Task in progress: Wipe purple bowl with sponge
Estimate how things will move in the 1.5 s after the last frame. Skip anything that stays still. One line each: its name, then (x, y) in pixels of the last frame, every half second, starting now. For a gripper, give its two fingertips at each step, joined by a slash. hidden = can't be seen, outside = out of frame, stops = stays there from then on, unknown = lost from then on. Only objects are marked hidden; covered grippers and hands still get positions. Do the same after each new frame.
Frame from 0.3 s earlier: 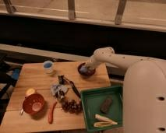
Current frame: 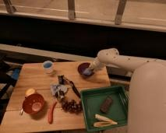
blue sponge: (88, 72) (92, 69) (87, 67) (88, 69)
robot's right gripper: (92, 69)/(93, 69) (98, 67)/(99, 67) (91, 62)/(91, 63) (92, 65)/(92, 66)

